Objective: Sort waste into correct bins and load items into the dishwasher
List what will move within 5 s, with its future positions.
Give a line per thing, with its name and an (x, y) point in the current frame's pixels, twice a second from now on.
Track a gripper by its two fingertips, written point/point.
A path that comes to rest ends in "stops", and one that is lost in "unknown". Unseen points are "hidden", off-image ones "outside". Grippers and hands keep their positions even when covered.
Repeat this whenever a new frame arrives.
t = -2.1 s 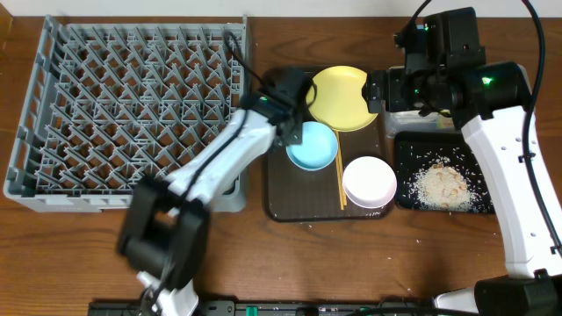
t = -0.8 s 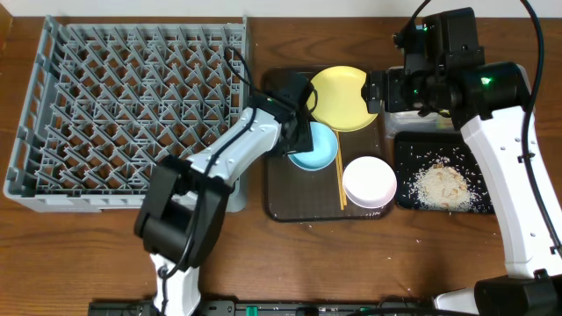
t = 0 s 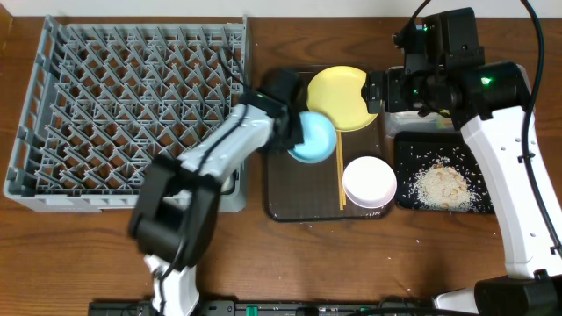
light blue bowl: (310, 137) (261, 65) (212, 9) (201, 15) (204, 19) (212, 23) (231, 32) (224, 42) (217, 56) stops
robot's left gripper: (285, 136)/(287, 135) (219, 36)/(221, 36) outside (167, 21)/(169, 22) (175, 20)/(176, 20) (186, 30)/(190, 31) (208, 37)/(220, 41) (195, 38)/(218, 43) (207, 41)/(244, 46) (241, 104)/(277, 101) (270, 134)/(305, 130)
robot's right gripper: (364, 91)/(410, 88) (364, 91)/(410, 88) (364, 91)/(411, 88) (364, 91)/(411, 88) (364, 91)/(411, 88) (364, 91)/(411, 88) (364, 91)/(411, 88) (364, 91)/(411, 88) (364, 91)/(411, 88) (364, 89)/(411, 86) (388, 75)/(436, 78)

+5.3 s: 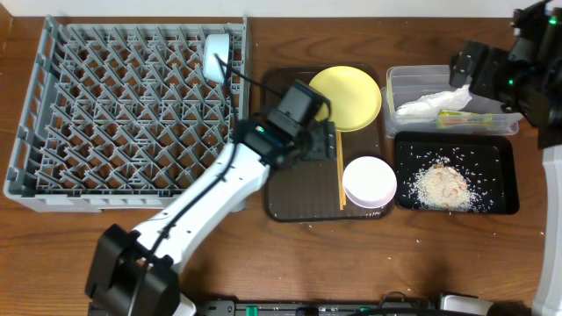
pinkish white bowl: (370, 182) (370, 182) (370, 182) (370, 182) (333, 143) (251, 107) (190, 88) (192, 90) (195, 92) (187, 93) (210, 96)
robot's left gripper: (303, 141)/(338, 140) (341, 171)/(368, 177) (343, 175)/(362, 179) (349, 178)/(350, 178) (319, 140)/(320, 141) (186, 86)/(188, 86) (176, 89)/(177, 89) (178, 89)/(179, 89) (182, 92)/(183, 92) (174, 92)/(175, 92) (194, 99)/(202, 101)

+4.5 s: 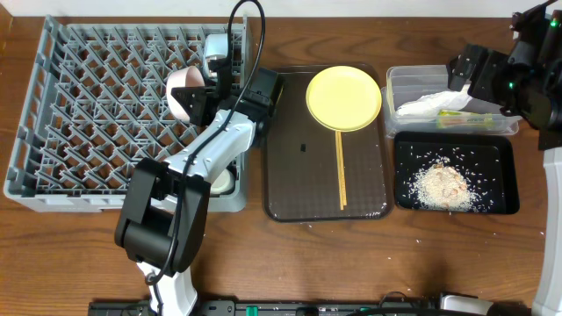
pinkish white bowl: (186, 93) (212, 97) (217, 105) (215, 111) stops
yellow plate: (343, 98) (343, 98) (343, 98) (343, 98) (343, 98) (343, 98) (343, 98) (347, 94) (355, 99) (344, 93) (328, 83)
wooden chopstick: (339, 163) (339, 163) (339, 163) (339, 163) (339, 163) (339, 163) (339, 163) (339, 163) (338, 167) (333, 168) (327, 169)
robot's left gripper: (174, 92)/(175, 92) (194, 100)/(203, 102) (199, 113)/(214, 118) (226, 105)/(258, 108) (286, 110)/(317, 105) (297, 119)/(325, 109) (310, 118)/(331, 107) (320, 113)/(328, 108) (321, 112)/(323, 112) (305, 104)/(306, 104) (285, 78)/(287, 78)

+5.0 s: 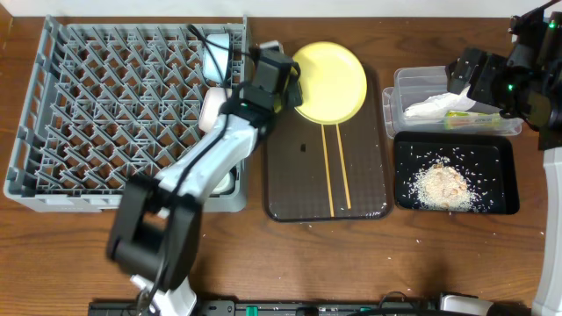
yellow plate: (328, 83) (263, 49) (192, 26) (167, 31) (174, 42) (177, 47) stops
robot's left gripper: (285, 78)/(287, 78) (227, 43)/(228, 43) (136, 6)/(138, 6) (124, 13)/(125, 13) (146, 27)/(150, 28) (143, 36)/(165, 37) (181, 54)/(213, 49) (295, 124)/(320, 124) (310, 154)/(332, 154) (322, 166)/(332, 166) (327, 166)/(328, 166)

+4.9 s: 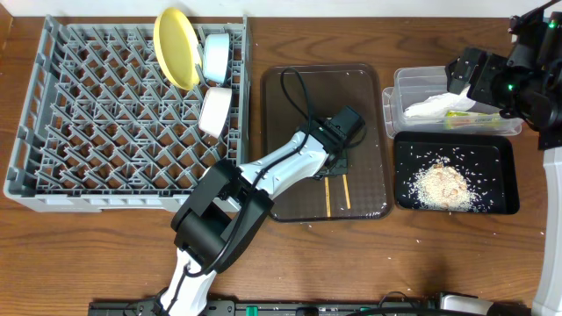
wooden chopstick: (326, 169) (309, 159) (234, 147) (181, 143) (191, 152) (192, 153) (192, 153) (192, 153) (192, 153) hidden (192, 153)
wooden chopstick: (342, 162) (342, 162) (342, 162) (342, 162) (342, 162) (342, 162) (342, 162) (337, 162) (327, 164) (246, 136) (187, 133)
robot's left gripper: (327, 166)/(328, 166) (307, 150)/(308, 150) (191, 125)/(193, 125) (164, 128)/(182, 131) (189, 110)/(213, 113) (301, 132)/(325, 134) (327, 150)/(349, 152) (331, 153)/(343, 154) (330, 155)/(332, 155) (252, 116)/(253, 116) (178, 119)/(180, 119)

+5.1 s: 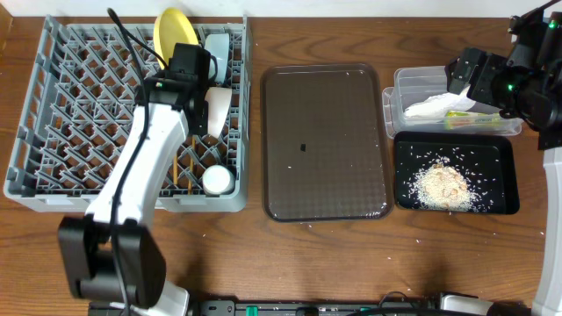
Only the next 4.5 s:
wooden chopstick: (177, 134) (191, 149) stops
robot's left gripper: (174, 120)/(176, 120) (167, 122)/(181, 124) (142, 107)/(177, 105) (158, 117)/(202, 108) (155, 123)/(202, 114) (90, 152)/(139, 133) (118, 176)/(162, 164) (133, 186)/(174, 175) stops

